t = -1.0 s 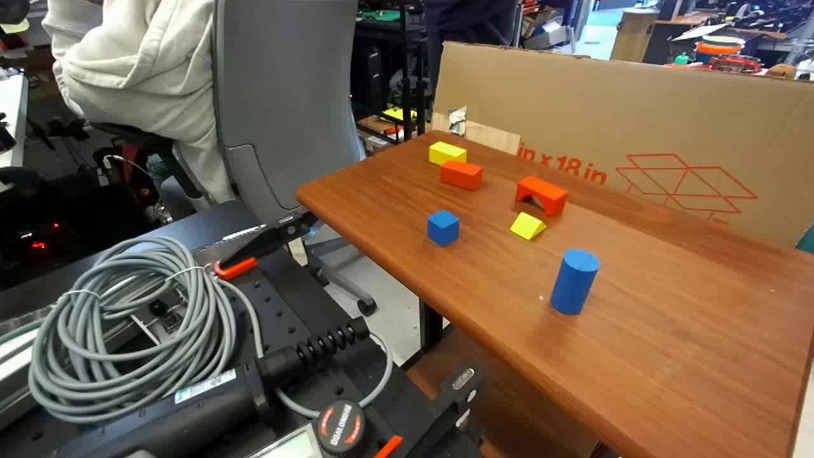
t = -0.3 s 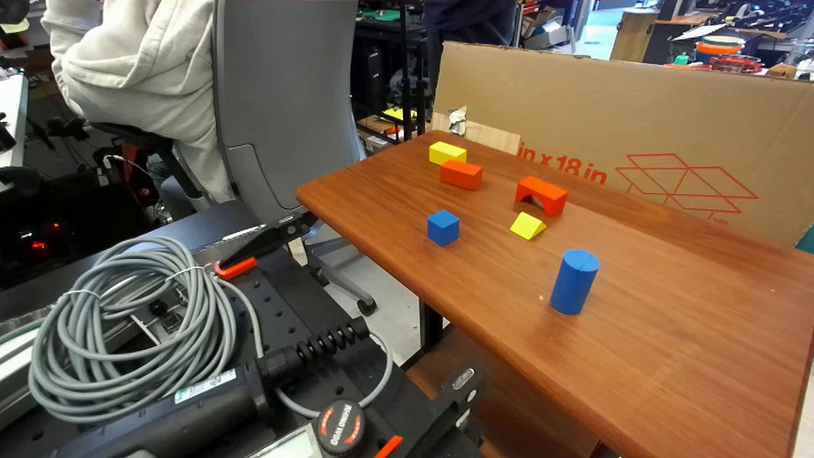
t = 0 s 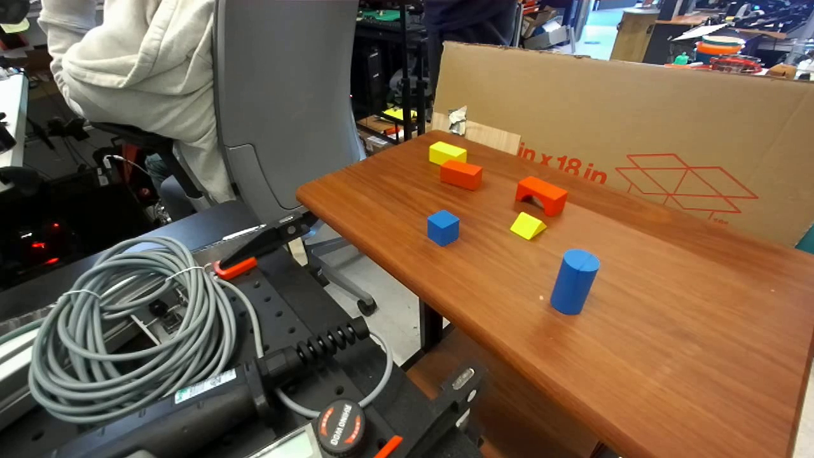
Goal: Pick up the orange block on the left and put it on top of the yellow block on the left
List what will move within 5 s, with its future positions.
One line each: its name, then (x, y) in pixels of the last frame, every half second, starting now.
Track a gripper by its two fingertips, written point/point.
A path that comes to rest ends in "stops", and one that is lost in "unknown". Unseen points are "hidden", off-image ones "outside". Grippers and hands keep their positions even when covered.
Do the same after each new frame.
orange rectangular block: (462, 174) (462, 174) (462, 174) (462, 174) (462, 174) (462, 174) (462, 174) (462, 174) (462, 174) (460, 166) (452, 131)
gripper: outside outside (514, 52)/(444, 55) (503, 114)/(442, 110) (500, 143)/(442, 135) (486, 152)/(434, 138) (482, 162)/(433, 148) (488, 168)/(440, 156) (482, 174)/(444, 165) (479, 169)/(446, 162) (470, 126)/(438, 119)

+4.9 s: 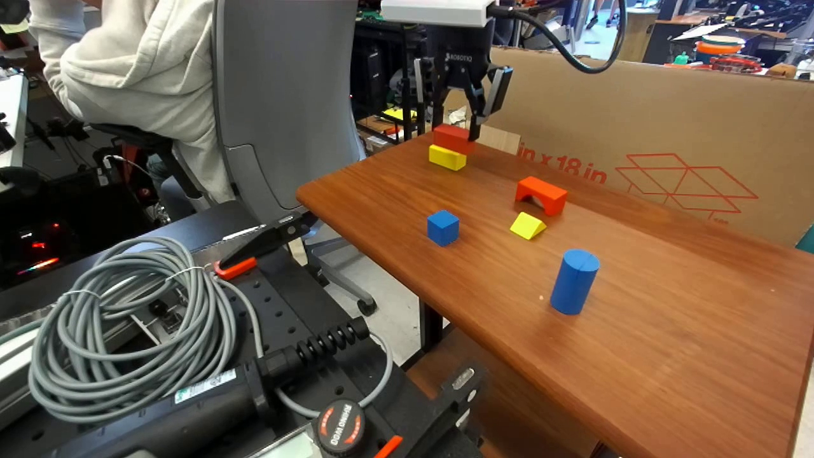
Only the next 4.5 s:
orange rectangular block: (454, 139) (446, 111) (446, 112) (446, 116) (447, 119) (448, 126) (449, 132) (448, 135) stops
gripper: (472, 139)/(440, 131) (464, 110)/(433, 102) (458, 106)/(429, 98) (462, 108)/(434, 100) (463, 121)/(435, 113) (467, 128)/(437, 122) (465, 129)/(436, 123) (467, 136)/(439, 130) (465, 139)/(437, 132) (464, 139)/(432, 132)

